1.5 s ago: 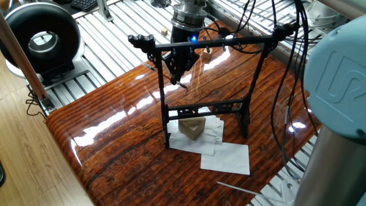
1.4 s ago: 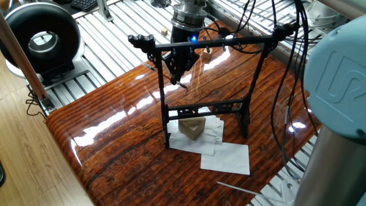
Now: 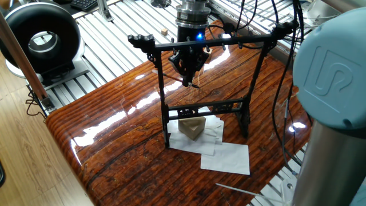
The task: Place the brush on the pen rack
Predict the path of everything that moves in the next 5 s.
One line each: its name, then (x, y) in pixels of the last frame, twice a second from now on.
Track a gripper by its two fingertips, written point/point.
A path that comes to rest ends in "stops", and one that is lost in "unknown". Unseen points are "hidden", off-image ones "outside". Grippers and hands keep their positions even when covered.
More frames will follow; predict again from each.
calligraphy brush: (176, 78) (177, 81) (178, 83) (178, 82) (179, 81) (181, 80) (182, 79) (174, 81) (163, 82) (159, 83) (160, 83)
gripper: (187, 85)/(187, 85) (192, 87)/(192, 87) (192, 88)/(193, 88) (190, 87)/(191, 87) (191, 87)/(191, 87) (199, 85)/(199, 85) (203, 82)/(203, 82) (184, 87)/(184, 87) (172, 88)/(172, 88) (168, 88)/(168, 88) (171, 88)/(172, 88)

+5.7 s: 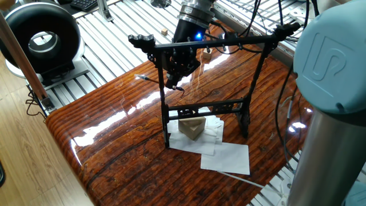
calligraphy brush: (160, 83) (160, 83) (161, 83) (163, 83) (166, 84) (168, 85) (170, 86) (172, 88) (172, 88) (170, 86) (168, 83)
gripper: (170, 88)/(171, 88) (170, 88)/(171, 88) (172, 88)/(172, 88) (175, 88)/(175, 88) (179, 89)/(179, 89) (181, 91)/(182, 91) (182, 92)/(182, 92) (186, 94)/(186, 94) (186, 94)/(186, 94) (183, 93)/(184, 93) (179, 90)/(179, 90)

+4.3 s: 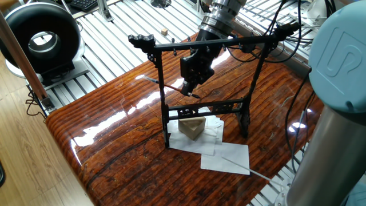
calligraphy brush: (171, 87) (169, 84) (166, 82) (163, 79) (157, 77) (153, 76) (151, 74) (149, 71) (146, 68) (140, 64) (138, 66)
gripper: (185, 94)/(185, 94) (182, 92)/(182, 92) (178, 89)/(178, 89) (175, 88)/(175, 88) (166, 84)/(166, 84) (164, 84)/(165, 84) (161, 81)/(162, 81) (155, 76)/(155, 76) (152, 74)/(153, 74) (146, 71)/(146, 71) (143, 70)/(143, 71)

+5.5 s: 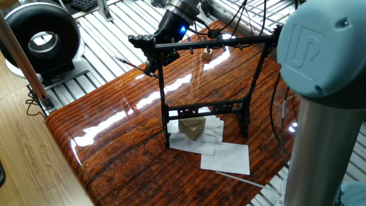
calligraphy brush: (137, 68) (136, 68) (137, 68) (138, 67) (138, 66) (137, 66) (141, 67) (149, 69) stops
gripper: (147, 74)/(147, 74) (146, 73)/(147, 73) (149, 74)/(149, 74) (151, 74)/(151, 74) (150, 73)/(150, 73) (147, 72)/(147, 72) (152, 73)/(153, 73) (160, 76)/(160, 76) stops

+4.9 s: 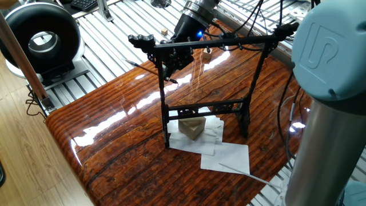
calligraphy brush: (150, 71) (148, 69) (147, 68) (145, 66) (144, 64) (144, 64) (146, 64) (148, 65) (151, 67) (155, 69) (159, 70)
gripper: (162, 78)/(162, 78) (159, 76)/(159, 76) (157, 75)/(157, 75) (156, 72)/(156, 72) (156, 69)/(156, 69) (157, 67)/(157, 68) (159, 67)/(159, 67) (159, 66)/(159, 66) (164, 70)/(164, 70) (169, 73)/(169, 73) (174, 74)/(174, 74)

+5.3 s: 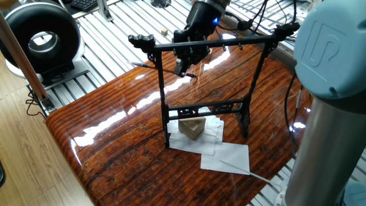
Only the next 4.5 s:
calligraphy brush: (162, 70) (165, 67) (169, 66) (171, 65) (173, 64) (174, 63) (170, 62) (165, 61) (162, 60) (161, 60)
gripper: (176, 73)/(177, 74) (178, 72)/(179, 72) (184, 72)/(184, 72) (186, 71)/(186, 71) (188, 69)/(188, 69) (189, 68)/(189, 68) (187, 67)/(187, 67) (176, 67)/(177, 67) (173, 67)/(173, 67) (171, 67)/(171, 67)

